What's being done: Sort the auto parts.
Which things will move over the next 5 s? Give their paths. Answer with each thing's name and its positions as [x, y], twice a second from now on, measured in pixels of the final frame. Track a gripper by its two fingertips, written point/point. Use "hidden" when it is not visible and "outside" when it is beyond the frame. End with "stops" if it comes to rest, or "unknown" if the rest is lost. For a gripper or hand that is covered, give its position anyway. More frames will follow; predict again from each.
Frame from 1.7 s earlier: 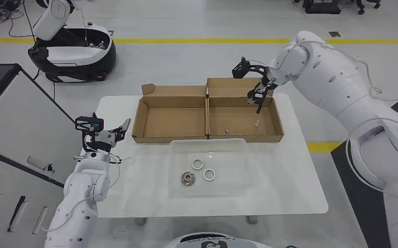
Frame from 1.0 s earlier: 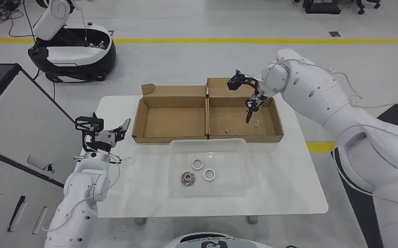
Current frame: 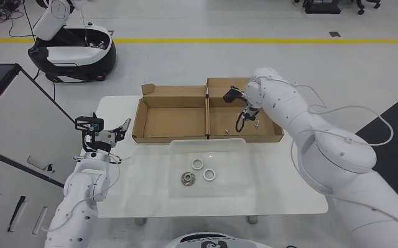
robot's right gripper: [249, 118]/[249, 118] [248, 125]/[248, 124] [249, 128]/[249, 128] [249, 130]/[250, 129] [244, 132]/[252, 124] [231, 120]/[245, 104] [225, 111]/[236, 89] [221, 111]/[227, 87] [232, 122]/[233, 95] [251, 135]/[247, 103] [257, 137]/[253, 105]

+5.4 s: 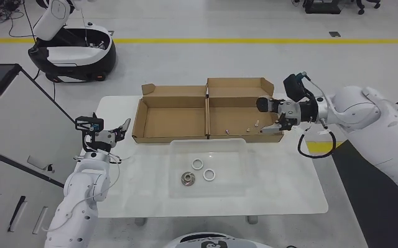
robot's left gripper: [91, 116]/[131, 121] [91, 116]/[131, 121] [91, 116]/[131, 121] [107, 104]/[145, 122] [148, 99]/[172, 132] [188, 111]/[197, 149] [203, 129]/[204, 168] [207, 141]/[207, 178] [211, 146]/[212, 182] [214, 148]/[215, 183] [214, 148]/[215, 183]
robot's right gripper: [261, 134]/[258, 102] [283, 132]/[274, 100] [285, 135]/[275, 103] stops

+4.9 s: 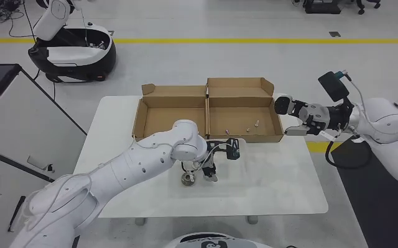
silver metal ring: [209, 175] [209, 175] [209, 175] [209, 175] [209, 175] [209, 175] [209, 175] [209, 175] [210, 175] [209, 172] [208, 166]
robot's left gripper: [214, 148]/[215, 183] [212, 148]/[211, 183] [213, 156]/[212, 178] [213, 160]/[212, 180] [213, 164]/[212, 176] [213, 164]/[213, 175] [210, 164]/[210, 176] [210, 163]/[210, 176] [210, 163]/[211, 175] [210, 171]/[210, 172] [207, 159]/[207, 159]

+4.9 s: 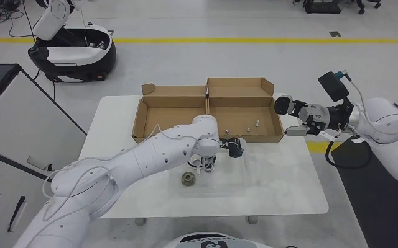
silver metal ring: [209, 167] [204, 158] [199, 149] [192, 143] [181, 141] [160, 134] [136, 128] [113, 123] [102, 122] [99, 124] [98, 127]
robot's left gripper: [208, 162]/[208, 162] [205, 150]/[205, 150] [202, 139]/[201, 140] [192, 135]/[192, 136] [183, 124]/[183, 125] [159, 119]/[159, 120] [165, 121]/[165, 122] [139, 113]/[139, 115] [88, 101]/[88, 102] [136, 118]/[137, 119] [102, 110]/[102, 112]

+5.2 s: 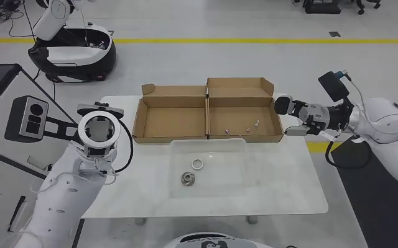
silver metal ring: [99, 130] [106, 122] [186, 102] [190, 104] [194, 106] [190, 114] [187, 120] [186, 122] [186, 122] [186, 122] hidden
robot's left gripper: [102, 112]/[102, 113] [110, 106]/[110, 107] [188, 92]/[188, 93] [199, 91]/[199, 91] [192, 102]/[192, 102] [186, 109]/[186, 110] [186, 117]/[186, 118] [181, 108]/[188, 123] [183, 88]/[191, 117] [197, 96]/[196, 130] [206, 127]/[202, 166]

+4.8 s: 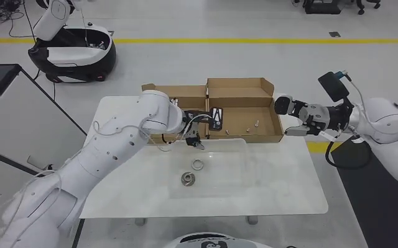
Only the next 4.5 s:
robot's left gripper: [204, 113]/[202, 151] [207, 135]/[203, 175] [209, 143]/[207, 183] [210, 148]/[208, 179] [203, 153]/[202, 173] [202, 153]/[200, 170] [200, 152]/[198, 168] [199, 153]/[198, 168] [204, 157]/[202, 173] [201, 156]/[200, 170]

